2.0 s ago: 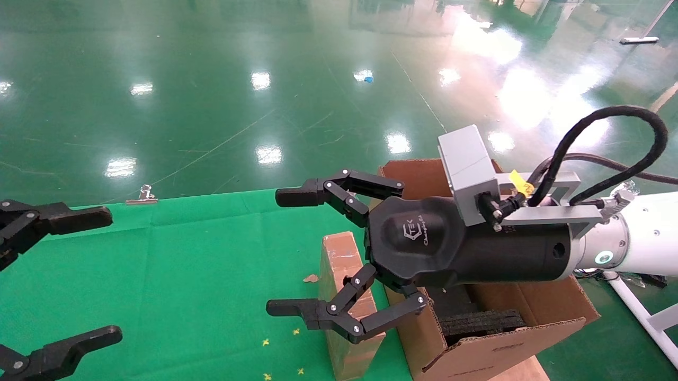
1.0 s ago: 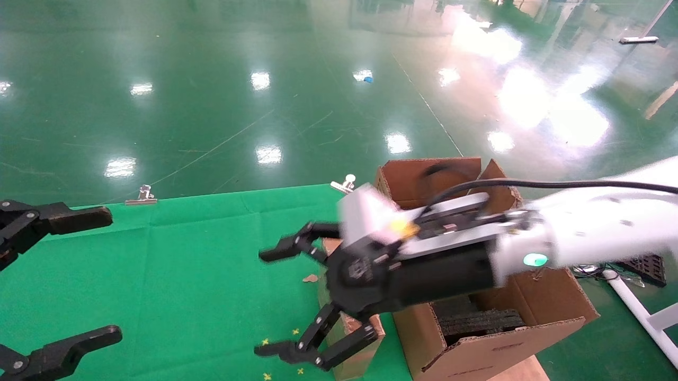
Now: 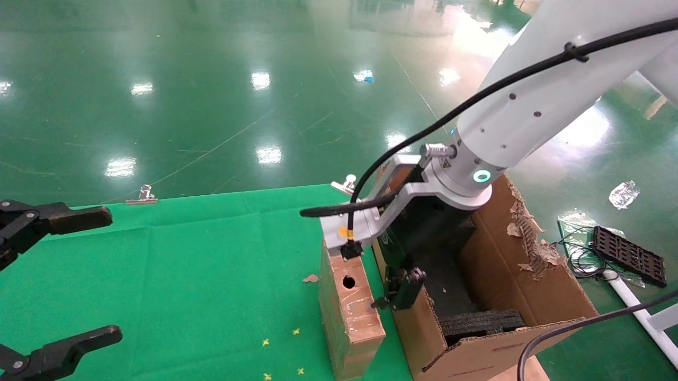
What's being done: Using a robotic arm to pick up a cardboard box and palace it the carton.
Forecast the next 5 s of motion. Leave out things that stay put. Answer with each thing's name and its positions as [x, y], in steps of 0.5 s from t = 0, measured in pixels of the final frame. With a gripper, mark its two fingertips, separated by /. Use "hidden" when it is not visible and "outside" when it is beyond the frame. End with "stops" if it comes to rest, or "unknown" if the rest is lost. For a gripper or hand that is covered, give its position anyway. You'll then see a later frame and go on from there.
small taped cardboard box: [350, 306] [350, 306] [350, 306] [350, 306] [351, 306] [356, 306] [368, 284] [405, 179] [440, 107] [467, 163] [495, 220]
robot's left gripper: outside/[24, 268] outside/[24, 268] outside/[24, 268] outside/[24, 268] outside/[24, 268] outside/[29, 270] [48, 358]/[44, 281] [58, 329]/[56, 300] [59, 317]/[59, 311] [59, 317]/[59, 311] [59, 325]/[57, 304]
robot's right gripper: [362, 307]/[347, 255] [373, 314]/[359, 263] [361, 297]/[373, 252] [334, 295]/[362, 265] [334, 309]/[362, 278] [345, 317]/[369, 288] [352, 313]/[367, 295] [351, 224]/[358, 217] [453, 136]/[460, 132] [513, 200]/[521, 198] [520, 237]/[528, 235]

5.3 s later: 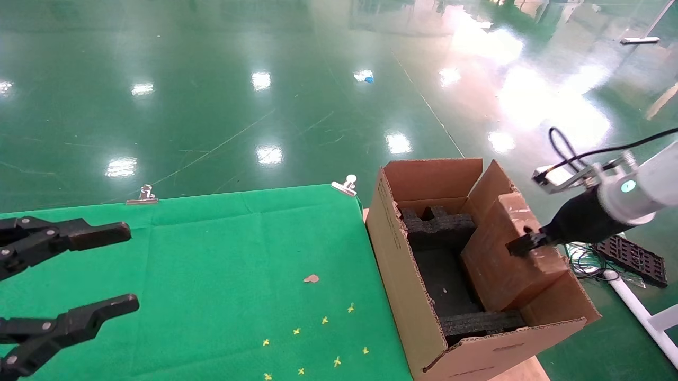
small taped cardboard box: [512, 254] [496, 263] [493, 263] [488, 266] [475, 275] stops
robot's left gripper: [56, 338]/[53, 294] [42, 369]/[37, 276] outside/[26, 269] stops
robot's right gripper: [515, 252]/[522, 250] [497, 269]/[503, 267] [493, 269]/[499, 267] [489, 268]/[503, 264] [481, 242]/[506, 235] [469, 149]/[499, 137] [446, 104]/[476, 89] [382, 133]/[406, 113] [330, 170]/[349, 139] [296, 221]/[309, 171] [283, 302]/[287, 219]

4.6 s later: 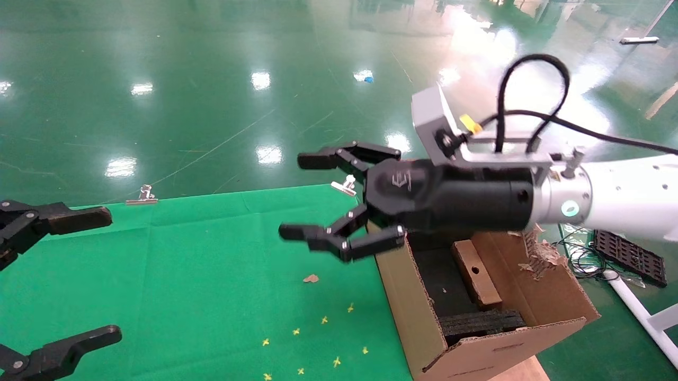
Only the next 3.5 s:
robot's right gripper: [292, 235]/[303, 179] [282, 314]/[285, 226] [283, 317]/[285, 227] [283, 312]/[285, 224] stops

